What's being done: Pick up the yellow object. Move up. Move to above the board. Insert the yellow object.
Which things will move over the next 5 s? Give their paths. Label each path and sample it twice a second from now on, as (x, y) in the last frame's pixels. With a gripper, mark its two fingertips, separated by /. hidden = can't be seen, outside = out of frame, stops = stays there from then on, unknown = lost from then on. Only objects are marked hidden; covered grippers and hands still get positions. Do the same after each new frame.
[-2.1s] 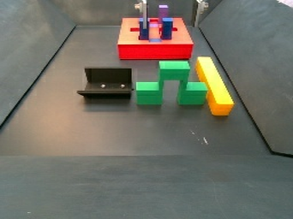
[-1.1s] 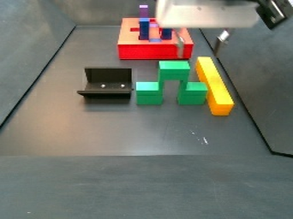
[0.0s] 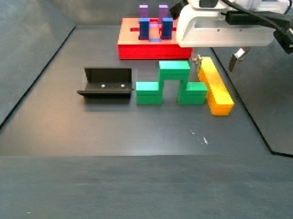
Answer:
yellow bar: (214, 85) (214, 85) (214, 85) (214, 85) (214, 85) (214, 85) (214, 85) (215, 85) (215, 85) (215, 84) (227, 50)
gripper: (196, 70)/(228, 70) (195, 74)/(227, 73) (193, 75)/(225, 74) (193, 78)/(224, 77) (193, 82)/(223, 82) (193, 84)/(223, 84) (202, 83)/(216, 83) (202, 83)/(216, 83) (204, 84)/(217, 83) (203, 83)/(217, 82) (207, 62)/(222, 61)

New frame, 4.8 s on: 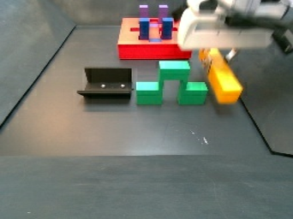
yellow bar: (219, 71) (238, 18) hidden hidden hidden hidden hidden hidden (158, 3) (156, 8) (155, 9)
gripper: (206, 71)/(220, 71) (220, 23)/(237, 23) outside outside outside outside outside outside (149, 2)/(160, 3) (148, 8)/(159, 8) (148, 8)/(159, 9)

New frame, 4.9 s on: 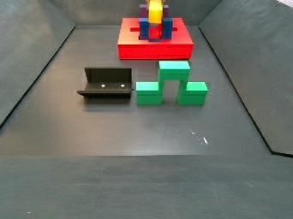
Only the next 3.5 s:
yellow bar: (155, 9) (156, 9) (156, 9) (155, 11) (153, 14) (154, 21) (155, 25) (155, 25)
gripper: (148, 8)/(159, 9) (148, 8)/(159, 9) (148, 9)/(159, 9) (147, 9)/(158, 9) (145, 14)/(156, 15) (147, 22)/(158, 22) (148, 26)/(159, 26) (147, 27)/(157, 27)

